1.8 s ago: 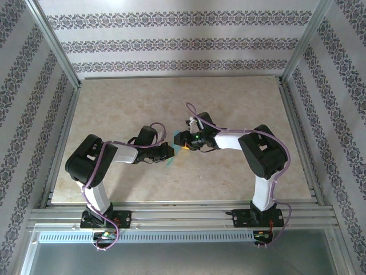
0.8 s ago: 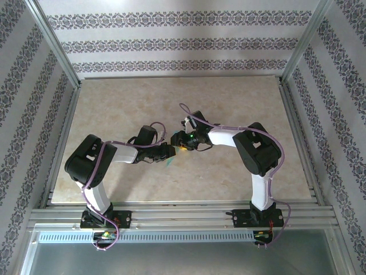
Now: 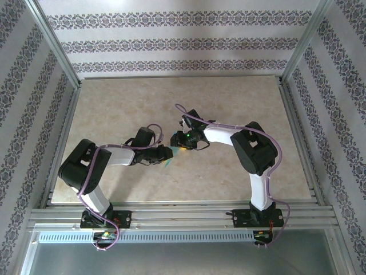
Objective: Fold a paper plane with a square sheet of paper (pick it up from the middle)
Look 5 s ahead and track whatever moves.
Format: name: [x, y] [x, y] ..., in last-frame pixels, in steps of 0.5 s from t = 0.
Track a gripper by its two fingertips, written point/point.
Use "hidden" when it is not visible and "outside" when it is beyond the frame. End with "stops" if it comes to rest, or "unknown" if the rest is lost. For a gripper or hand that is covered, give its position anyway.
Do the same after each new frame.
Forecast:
robot's left gripper: [170, 158]/[173, 156] [168, 160]/[170, 159] [165, 159]/[169, 158] [169, 153]/[172, 152] [174, 150]/[174, 150] [175, 154]/[176, 154] [172, 159]/[173, 159] stops
robot's right gripper: [173, 145]/[180, 147] [174, 145]/[181, 147] [174, 145]/[181, 147] [174, 145]/[181, 147] [174, 145]/[181, 147] [174, 145]/[181, 147] [174, 145]/[181, 147] [174, 145]/[181, 147] [174, 145]/[181, 147] [179, 136]/[185, 138] [172, 149]/[176, 150]

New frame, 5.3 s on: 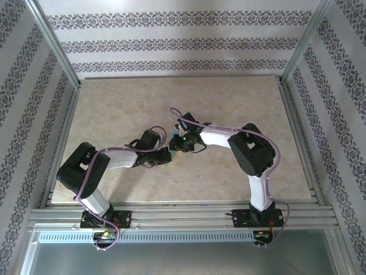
robot's left gripper: [171, 159]/[171, 159] [170, 161]/[170, 161] [168, 165]/[168, 165] [171, 160]/[171, 160] [169, 163]/[169, 163] [162, 172]/[162, 172] [169, 159]/[170, 159] [167, 154]/[168, 154] stops
robot's right gripper: [171, 149]/[175, 150] [172, 149]/[176, 150] [172, 149]/[176, 150] [172, 149]/[176, 150] [172, 149]/[176, 150] [172, 149]/[176, 150] [171, 149]/[175, 150] [170, 147]/[174, 149] [173, 144]/[176, 145] [171, 146]/[174, 146] [180, 135]/[183, 136]

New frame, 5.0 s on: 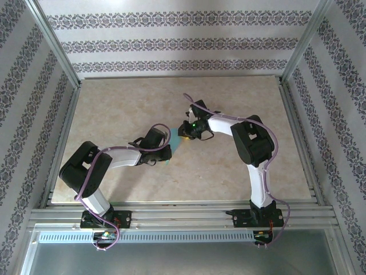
turquoise paper plane: [176, 143] [176, 143] [176, 144] [176, 144] [176, 144] [174, 146] [173, 148] [172, 150] [176, 150] [180, 150] [182, 150]
robot's left gripper: [170, 155]/[170, 155] [171, 156]/[171, 156] [152, 136]/[162, 135] [127, 140]/[145, 134] [126, 139]/[144, 134] [126, 140]/[144, 135] [129, 141]/[145, 135] [146, 145]/[158, 138] [166, 148]/[174, 144] [172, 150]/[180, 146] [171, 151]/[180, 147]
robot's right gripper: [180, 135]/[182, 136] [192, 122]/[196, 123] [188, 128]/[197, 131] [172, 139]/[185, 141] [174, 141]/[184, 142] [181, 144]/[184, 145] [174, 136]/[175, 136] [178, 146]/[178, 146] [186, 148]/[186, 148] [188, 148]/[188, 148] [195, 151]/[195, 151]

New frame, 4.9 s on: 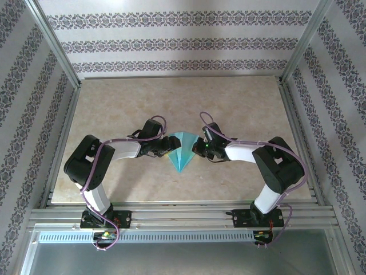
turquoise paper plane: [182, 150] [183, 151] [181, 151] [178, 148] [179, 148] [180, 148] [181, 148] [178, 149] [171, 151] [167, 152] [166, 152]
robot's left gripper: [171, 151]/[180, 146] [171, 152]/[180, 147] [168, 146]/[177, 142] [165, 155]/[176, 151] [172, 156]/[181, 153] [178, 153]/[186, 152] [178, 155]/[184, 154] [177, 155]/[179, 155] [165, 156]/[166, 157] [162, 159]/[165, 159] [163, 159]/[164, 159]
robot's right gripper: [193, 150]/[194, 150] [196, 151]/[196, 151] [191, 149]/[191, 149] [186, 145]/[187, 145] [186, 145]/[187, 145] [186, 145]/[187, 145] [186, 145]/[187, 145] [186, 143]/[190, 145] [200, 135]/[206, 139] stops

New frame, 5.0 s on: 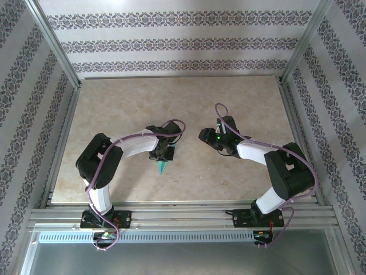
turquoise paper plane: [166, 152] [166, 151] [166, 152] [172, 140] [178, 124] [179, 118] stops
robot's left gripper: [163, 159]/[164, 159] [163, 157]/[164, 157] [163, 158]/[164, 158] [169, 145]/[170, 145] [178, 123]/[178, 123] [175, 125]/[178, 125] [174, 126]/[178, 126] [169, 117]/[179, 116] [113, 124]/[134, 119] [88, 143]/[108, 136] [103, 132]/[124, 131]
robot's right gripper: [200, 136]/[207, 140] [201, 135]/[213, 142] [204, 133]/[218, 140] [205, 133]/[220, 140] [214, 128]/[230, 136] [215, 129]/[230, 136] [214, 130]/[229, 137] [215, 128]/[231, 136] [240, 112]/[260, 118] [247, 125]/[267, 129] [237, 124]/[257, 124]

